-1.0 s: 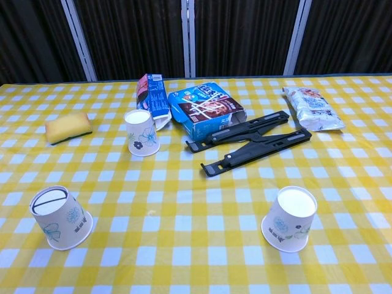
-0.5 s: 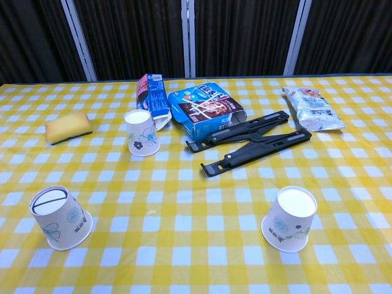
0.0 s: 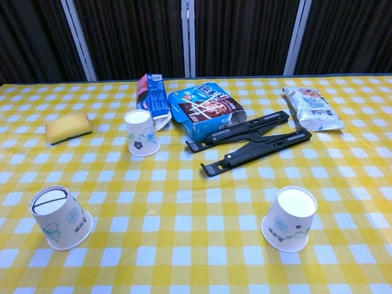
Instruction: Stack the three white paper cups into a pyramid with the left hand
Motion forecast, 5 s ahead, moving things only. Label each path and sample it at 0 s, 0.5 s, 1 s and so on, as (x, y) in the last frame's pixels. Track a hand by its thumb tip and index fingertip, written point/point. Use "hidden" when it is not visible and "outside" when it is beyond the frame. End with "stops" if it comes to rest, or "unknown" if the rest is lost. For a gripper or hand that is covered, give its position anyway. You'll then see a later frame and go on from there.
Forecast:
white paper cup with black line on its base: (62, 219) (62, 219) (62, 219) (62, 219) (67, 217) (67, 213) (125, 181) (199, 191) (243, 215) (249, 218) (249, 218)
white paper cup with flower print: (289, 219) (289, 219) (289, 219) (289, 219) (289, 219) (289, 219) (289, 219) (289, 219) (292, 219) (299, 220) (299, 220)
left robot hand: outside outside (0, 175)/(9, 123) (18, 215)/(66, 160) (39, 218)/(79, 176) (41, 214)/(72, 181) (100, 180)/(128, 148) (178, 187)/(207, 158) (228, 210)/(260, 176) (222, 200)/(273, 139) (166, 139)/(208, 81)

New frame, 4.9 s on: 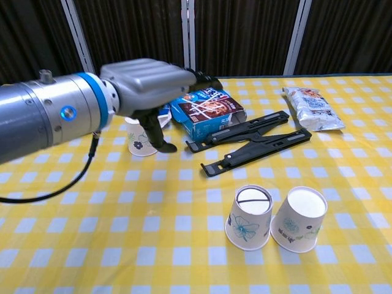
white paper cup with flower print: (142, 133) (142, 133) (142, 133) (143, 132) (145, 126) (166, 124) (239, 137) (281, 158) (282, 173) (288, 174) (288, 174)
left robot hand: (175, 149)/(220, 88) (135, 113)/(168, 66) (127, 120)/(150, 93) (123, 122)/(142, 100) (129, 118)/(148, 100) (149, 117)/(171, 98) (217, 129)/(246, 103) (258, 149)/(291, 122) (263, 163)/(295, 137) (273, 172)/(326, 114) (232, 130)/(282, 51)

